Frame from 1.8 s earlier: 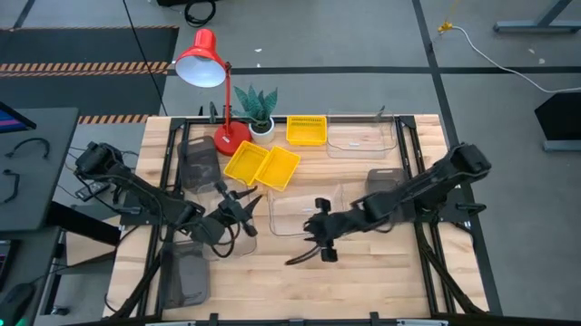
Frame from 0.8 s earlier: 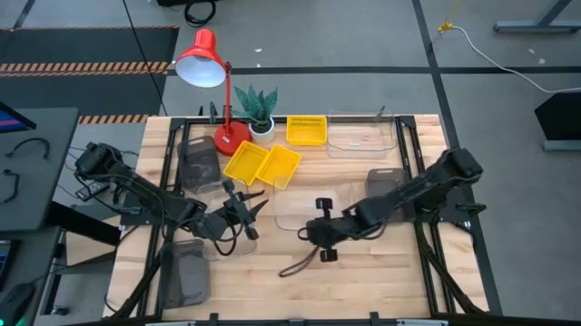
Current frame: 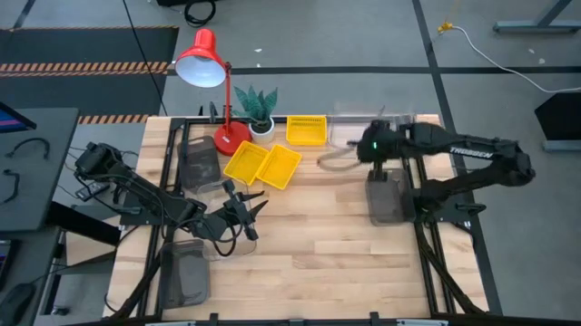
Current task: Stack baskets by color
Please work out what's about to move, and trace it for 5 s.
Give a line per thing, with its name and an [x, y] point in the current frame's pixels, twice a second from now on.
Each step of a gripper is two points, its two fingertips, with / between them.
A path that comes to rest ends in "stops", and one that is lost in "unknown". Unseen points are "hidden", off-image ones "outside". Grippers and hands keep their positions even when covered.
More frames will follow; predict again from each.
clear plastic bin: [374, 127] [368, 129] [363, 132] stops
yellow basket: [279, 168] [279, 168] [279, 168] [279, 168] [279, 168] [279, 168] [278, 168] [284, 153] [300, 126] [307, 126] [306, 129]
small black camera: hidden hidden hidden hidden hidden hidden hidden hidden [318, 318] [327, 309] [328, 310]
robot's right gripper: [365, 152]/[365, 152] [357, 146]/[357, 146] [357, 149]/[357, 146] [356, 148]/[358, 142] [323, 182]/[324, 179] [296, 180]/[295, 177] [295, 176]/[288, 168] [290, 177]/[290, 176] [299, 137]/[299, 137] [304, 138]/[304, 137] [305, 142]/[305, 134]

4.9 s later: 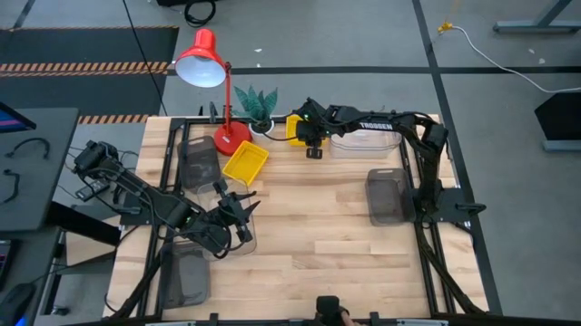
clear plastic bin: [226, 220] [226, 220] [226, 220] [236, 218] [267, 220] [296, 225] [296, 225] [308, 207] [350, 148] [368, 120] [367, 126]
robot's left gripper: [257, 193]/[260, 200] [257, 193]/[260, 200] [255, 196]/[259, 203] [241, 204]/[244, 209] [303, 216]/[303, 223] [295, 208]/[296, 215] [260, 202]/[262, 208] [238, 187]/[242, 193] [245, 188]/[249, 194] stops
robot's right gripper: [305, 141]/[305, 135] [289, 158]/[289, 151] [274, 206]/[274, 203] [301, 201]/[301, 201] [316, 212]/[316, 211] [319, 246]/[319, 245] [318, 248]/[313, 239] [314, 233]/[314, 233] [345, 175]/[345, 174] [364, 139]/[364, 139] [364, 141]/[364, 141]

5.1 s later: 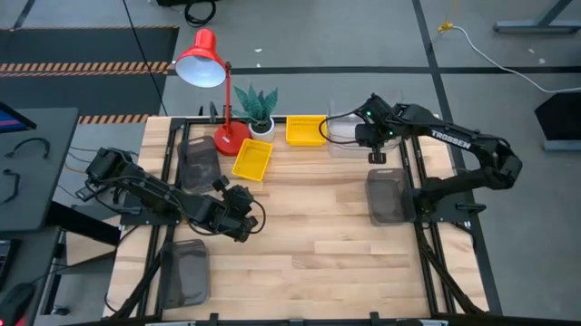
dark gray translucent bin: [199, 164] [199, 164] [199, 164] [199, 164] [199, 164] [199, 164] [198, 164] [218, 162] [273, 169] [310, 192] [314, 194]
robot's left gripper: [248, 189]/[252, 195] [248, 189]/[252, 195] [249, 190]/[253, 195] [250, 190]/[254, 195] [249, 171]/[256, 177] [210, 153]/[223, 159] [213, 158]/[221, 160] [218, 157]/[219, 158] [287, 192]/[287, 192] [318, 213]/[318, 214] [317, 205]/[318, 214]
robot's right gripper: [364, 143]/[364, 141] [364, 143]/[364, 137] [350, 138]/[350, 137] [351, 125]/[351, 125] [327, 178]/[327, 178] [323, 204]/[323, 204] [321, 213]/[321, 213] [339, 235]/[339, 235] [360, 227]/[360, 227] [367, 228]/[367, 228] [338, 232]/[338, 231]

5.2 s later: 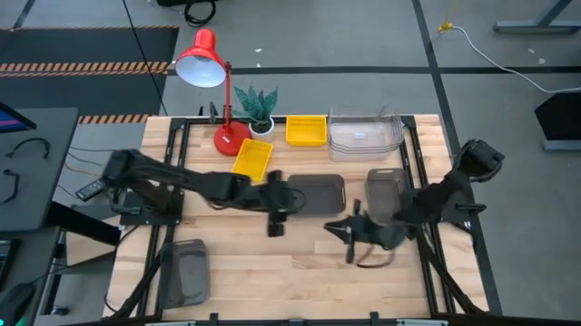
dark gray translucent bin: [316, 195] [316, 195] [316, 195] [316, 193] [342, 192] [368, 191] [394, 190] stops
robot's left gripper: [296, 200]/[297, 212] [255, 198]/[258, 207] [249, 197]/[253, 204] [251, 197]/[255, 204] [254, 196]/[258, 203] [253, 185]/[258, 192] [252, 185]/[257, 191] [252, 185]/[257, 192] [257, 186]/[262, 192] stops
robot's right gripper: [323, 227]/[324, 225] [316, 216]/[316, 208] [315, 217]/[315, 212] [315, 216]/[315, 215] [348, 204]/[348, 204] [376, 197]/[376, 197] [374, 197]/[375, 197] [370, 199]/[375, 198] [347, 203]/[351, 202] [365, 192]/[366, 192] [332, 192]/[334, 190]

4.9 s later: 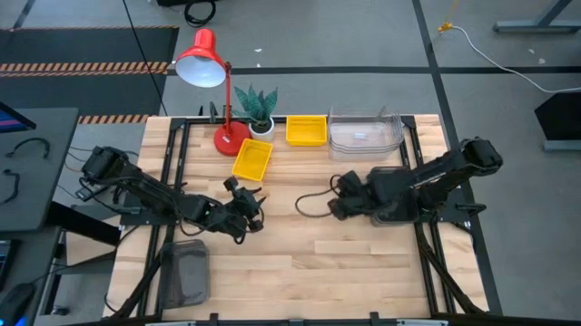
dark gray translucent bin: [185, 273] [185, 273] [189, 267] [228, 239] [266, 228] [296, 233] [312, 230] [320, 220] [328, 210] [376, 183] [392, 186]
robot's left gripper: [262, 189]/[266, 196] [205, 217]/[211, 223] [185, 244]/[190, 246] [238, 229]/[238, 229] [306, 251]/[306, 251] [273, 224]/[273, 225] [245, 215]/[246, 216] [257, 219]/[257, 219] stops
robot's right gripper: [342, 190]/[344, 189] [316, 209]/[319, 205] [319, 216]/[321, 213] [319, 216]/[321, 212] [331, 227]/[332, 223] [322, 226]/[322, 217] [310, 220]/[311, 210] [313, 215]/[313, 214] [335, 196]/[335, 196] [402, 167]/[402, 167] [411, 187]/[411, 187]

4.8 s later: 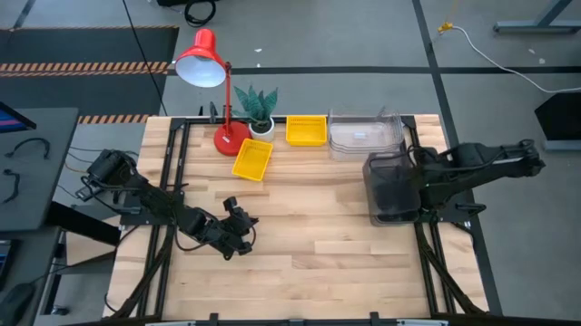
dark gray translucent bin: [391, 185] [392, 188] [393, 192] [393, 188] [393, 185] [389, 188] [379, 192] [389, 183] [361, 192] [364, 196] [379, 202]
robot's right gripper: [409, 181]/[409, 181] [410, 186]/[411, 186] [412, 192]/[412, 192] [410, 188]/[411, 188] [411, 187]/[411, 187] [406, 186]/[406, 186] [395, 188]/[395, 188] [405, 182]/[405, 182] [375, 182]/[375, 182] [375, 166]/[375, 166] [389, 202]/[389, 202]

